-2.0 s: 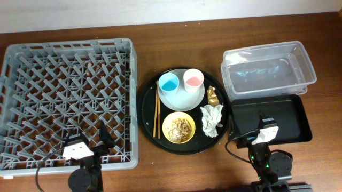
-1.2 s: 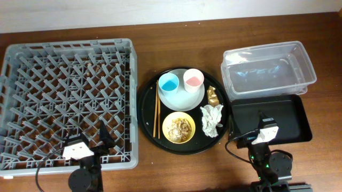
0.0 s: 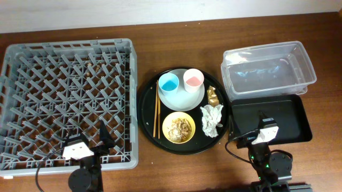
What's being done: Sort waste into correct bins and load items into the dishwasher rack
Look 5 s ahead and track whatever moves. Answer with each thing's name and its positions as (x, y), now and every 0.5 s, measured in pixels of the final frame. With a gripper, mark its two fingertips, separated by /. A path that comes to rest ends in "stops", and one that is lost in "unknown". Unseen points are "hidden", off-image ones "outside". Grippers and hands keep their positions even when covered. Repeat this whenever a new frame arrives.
blue cup: (169, 84) (169, 84) (169, 84) (169, 84) (169, 84) (169, 84) (169, 84) hidden hidden (145, 89) (153, 92)
robot's left gripper: (74, 129)/(101, 121) (75, 129)/(103, 121) (86, 111)/(117, 114) (153, 116)/(161, 119) (169, 127)/(177, 131) (169, 119)/(185, 126) (164, 106)/(184, 114) (170, 79)/(181, 86) (173, 92)/(173, 92) (140, 91)/(140, 91) (145, 94)/(145, 94)

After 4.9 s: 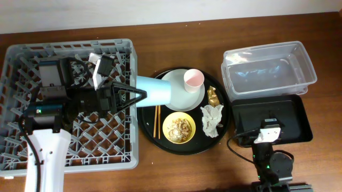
blue cup: (153, 92) (156, 94) (158, 95) (166, 86) (183, 58) (135, 72) (118, 79) (120, 79) (120, 79) hidden (120, 79)
pink cup: (193, 80) hidden hidden hidden (193, 80) (193, 80) (193, 80) hidden (203, 74) (192, 82) (175, 93)
robot's left gripper: (145, 93)/(145, 93) (144, 93)/(144, 93) (151, 97)/(151, 97) (152, 98)/(152, 98) (97, 81)/(111, 77) (53, 102)/(78, 87) (52, 102)/(77, 88) (52, 102)/(77, 88) (52, 102)/(77, 88) (153, 87)/(151, 108) (167, 90)/(164, 115)
robot's right gripper: (238, 114)/(267, 110) (214, 120)/(231, 104) (173, 109)/(170, 88) (161, 107)/(160, 91) (182, 65)/(196, 61) (114, 79)/(125, 70) (128, 83)/(144, 69) (186, 90)/(191, 86) (200, 78)/(200, 78) (201, 92)/(201, 92) (185, 107)/(185, 107)

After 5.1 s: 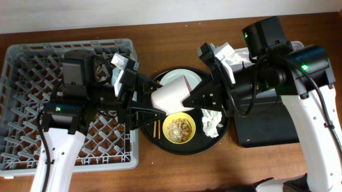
pink cup: (172, 95) (168, 95) (171, 98) (128, 84) (116, 99) (118, 100) hidden hidden hidden (119, 105) (119, 105)
crumpled white napkin: (212, 120) (212, 120) (212, 120) (212, 120) (212, 120) (212, 120) (212, 119) (212, 109) (213, 99) (219, 90) (251, 82)
robot's left gripper: (167, 91)/(164, 114) (166, 96)/(165, 109) (166, 95)/(165, 109) (88, 99)/(101, 94) (104, 102)/(119, 99) (100, 105)/(126, 99) (102, 105)/(130, 101) (79, 106)/(107, 96) stops
robot's right gripper: (184, 104)/(184, 104) (179, 108)/(177, 102) (184, 107)/(184, 106) (248, 81)/(265, 76) (251, 84)/(270, 79) (251, 84)/(270, 79) (250, 82)/(267, 81) (199, 115)/(223, 106) (200, 117)/(217, 110) (244, 61)/(246, 61) (216, 81)/(241, 84)

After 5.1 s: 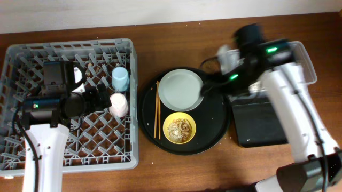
yellow bowl: (179, 127) (179, 127) (181, 128) (211, 117) (249, 105) (261, 109) (282, 107) (221, 116) (203, 132) (199, 132) (199, 132)
food scraps: (179, 130) (179, 130) hidden hidden (249, 112) (261, 119) stops
robot's right gripper: (195, 102)/(219, 99) (159, 134)/(167, 129) (165, 138)/(168, 136) (179, 126)/(179, 126) (263, 100)/(263, 100) (270, 100)/(270, 100) (292, 99)/(292, 99) (201, 116)/(201, 116) (184, 131)/(191, 128) (234, 66)/(234, 66) (239, 82)/(239, 82)

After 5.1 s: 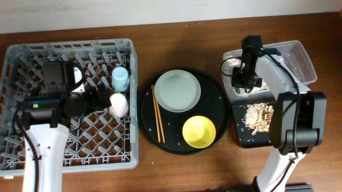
grey plate: (177, 91) (177, 91) (177, 91) (177, 91) (177, 91) (177, 91) (174, 82) (169, 71) (103, 43) (92, 63) (97, 62)
robot's left gripper: (78, 105)/(107, 96) (78, 105)/(107, 96) (78, 105)/(107, 96) (78, 105)/(107, 96) (96, 89)/(116, 83) (190, 84)/(202, 88) (197, 95)/(207, 99) (199, 87)/(199, 87) (93, 33)/(93, 33) (91, 54)/(91, 54) (84, 54)/(92, 46)
robot's right gripper: (241, 86)/(241, 86) (285, 65)/(285, 65) (283, 87)/(283, 87) (275, 45)/(300, 56) outside stops

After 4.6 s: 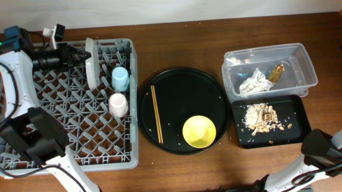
yellow bowl: (199, 132) (199, 132) (199, 132) (199, 132) (192, 125) (187, 126) (142, 100) (115, 101) (93, 107) (95, 116) (99, 122)
robot's left gripper: (91, 54)/(91, 54) (81, 51)/(93, 43) (205, 119)/(225, 137) (203, 135)/(216, 145) (199, 131)/(204, 135) (201, 135)/(201, 135) (166, 96)/(166, 96) (105, 101)/(105, 101) (77, 113)/(75, 107) (63, 109)/(63, 107) (133, 99)/(137, 99)

